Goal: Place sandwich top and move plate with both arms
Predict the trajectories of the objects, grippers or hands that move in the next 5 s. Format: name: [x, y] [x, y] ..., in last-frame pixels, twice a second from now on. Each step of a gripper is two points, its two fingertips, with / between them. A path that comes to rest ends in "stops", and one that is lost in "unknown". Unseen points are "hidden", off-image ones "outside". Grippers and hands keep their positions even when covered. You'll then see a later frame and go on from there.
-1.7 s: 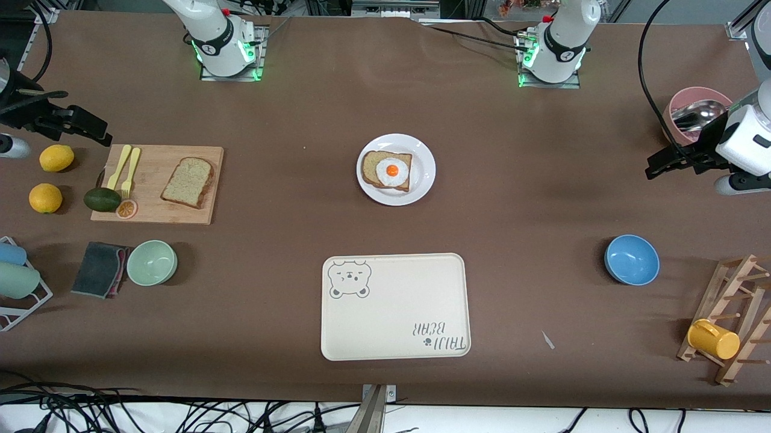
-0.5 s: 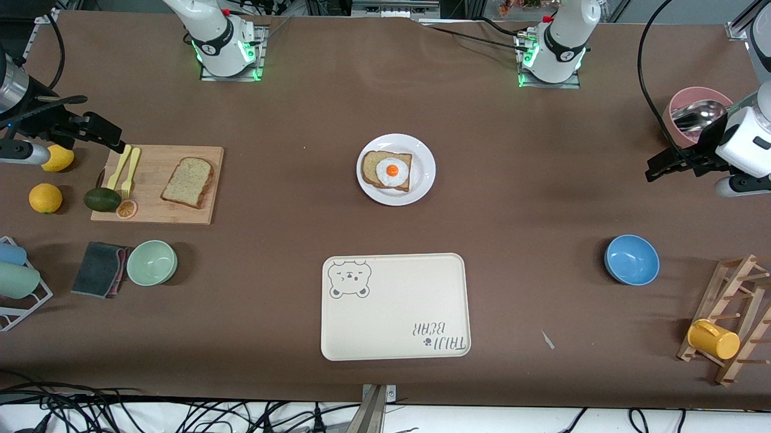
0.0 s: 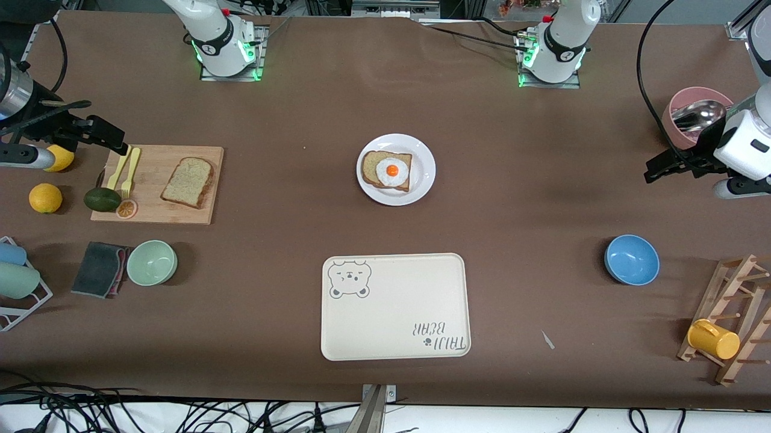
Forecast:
robot's left gripper: [647, 178]/[691, 174] [646, 179]/[690, 175] [645, 179]/[689, 175] [644, 181]/[688, 176] [644, 183]/[688, 179] [635, 183]/[678, 179] stops
robot's right gripper: [78, 148]/[124, 151] [78, 148]/[124, 152] [76, 149]/[122, 153] [113, 177]/[152, 180] [167, 184]/[198, 189] [189, 180]/[217, 189] [191, 182]/[214, 192] [195, 183]/[216, 194] [197, 185]/[213, 193] [197, 185]/[212, 192] [198, 186]/[207, 190]

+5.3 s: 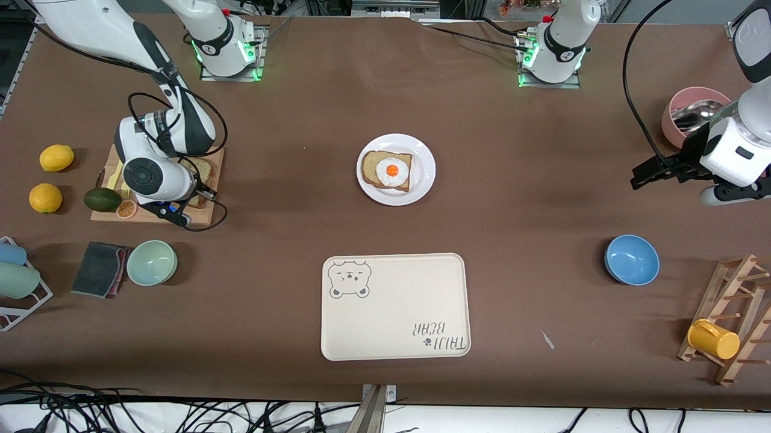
plain bread slice: [188, 182] [188, 182] hidden hidden [335, 175] [381, 172] [390, 167] stops
robot's left gripper: [633, 185]/[676, 179] [639, 185]/[681, 178] [640, 184]/[683, 177] [640, 184]/[683, 177] [640, 184]/[683, 177] [640, 184]/[683, 177] [640, 185]/[682, 178] [639, 185]/[682, 178] [639, 185]/[681, 178] [626, 184]/[668, 178] [587, 187]/[626, 183]
robot's right gripper: [200, 186]/[203, 188] [200, 188]/[202, 188] [198, 185]/[199, 186] [259, 182]/[261, 183] [344, 166]/[345, 167] [390, 165]/[391, 165] [405, 157]/[406, 157] [400, 164]/[410, 166] [360, 155]/[396, 168] [257, 167]/[297, 183] [175, 184]/[216, 198]

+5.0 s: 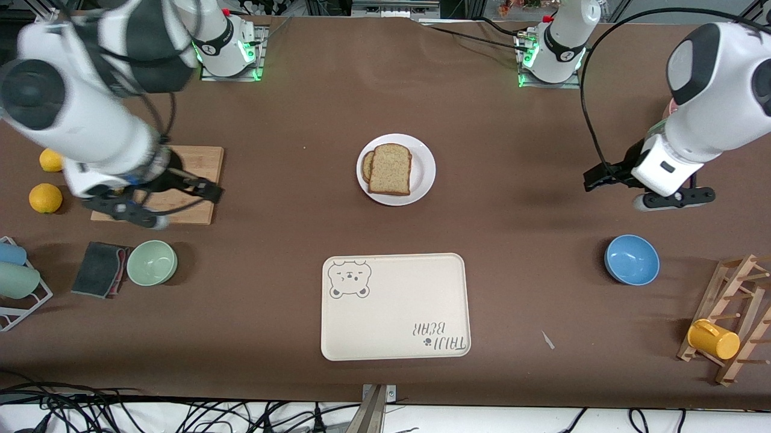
robot's left gripper: [587, 187]/[626, 183] [563, 194]/[600, 191] [528, 190]/[561, 188] [494, 182]/[524, 181] [483, 180]/[510, 178] [468, 176]/[490, 179] [446, 168]/[464, 176] [434, 166]/[447, 175] [425, 163]/[435, 172] [419, 163]/[424, 168] [420, 165]/[421, 166]
robot's right gripper: [175, 184]/[216, 198] [134, 169]/[173, 181] [103, 142]/[144, 153] [83, 155]/[126, 163] [78, 177]/[123, 183] [74, 173]/[120, 179] [83, 171]/[129, 176] [80, 171]/[128, 174] stops

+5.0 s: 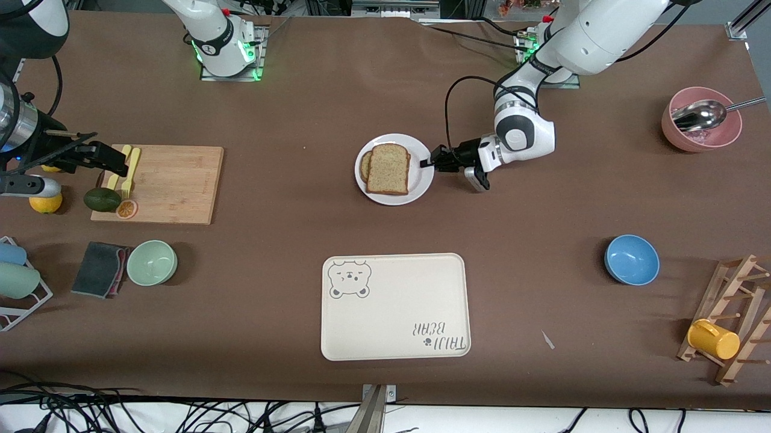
plain bread slice: [388, 170] [389, 163] [389, 170] [389, 187] [393, 216] [399, 249] [404, 281] [402, 304] [400, 315] stops
white plate: [394, 170] [394, 169] [393, 175] [394, 192] [398, 220] [405, 252] [409, 283] [406, 306] [405, 318] stops
toast with fried egg: [384, 171] [384, 168] [382, 175] [382, 192] [386, 221] [391, 254] [394, 286] [393, 310] [392, 321] stops
robot's left gripper: [420, 165]/[421, 166] [420, 166]/[421, 166] [419, 170]/[420, 171] [420, 186]/[420, 186] [422, 205]/[423, 205] [429, 237]/[430, 237] [434, 268]/[434, 268] [430, 292]/[431, 291] [427, 298]/[428, 297] stops
robot's right gripper: [77, 169]/[124, 172] [77, 169]/[124, 172] [83, 169]/[129, 172] [84, 170]/[130, 172] [83, 173]/[129, 175] [84, 174]/[130, 176] [87, 183]/[134, 184] [87, 184]/[133, 186] [88, 185]/[136, 187] [85, 189]/[133, 191] [66, 190]/[115, 193]

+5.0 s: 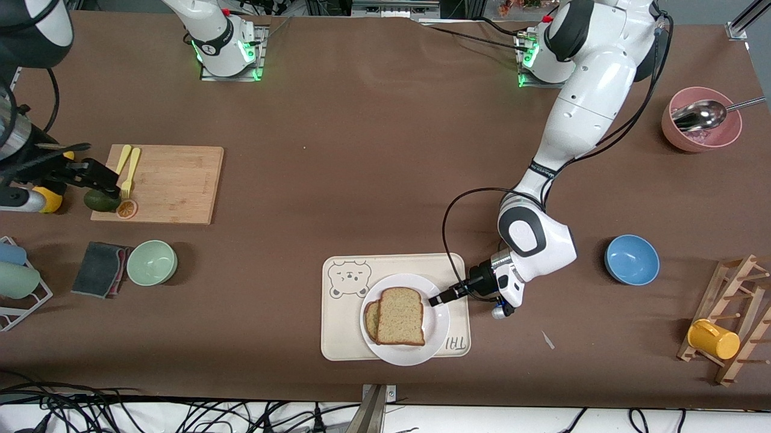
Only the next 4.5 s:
robot's left gripper: [428, 303]/[433, 301] [438, 307]/[444, 304] [454, 310]/[465, 305] [470, 304]/[486, 301] [512, 286]/[536, 287] [558, 273]/[589, 273] [603, 254]/[642, 252] [638, 228]/[681, 226] [648, 214]/[693, 211] [661, 208]/[706, 204]
robot's right gripper: [66, 190]/[115, 193] [70, 177]/[116, 181] [66, 175]/[112, 179] [69, 174]/[115, 180] [64, 174]/[111, 180] [70, 166]/[117, 172] stops

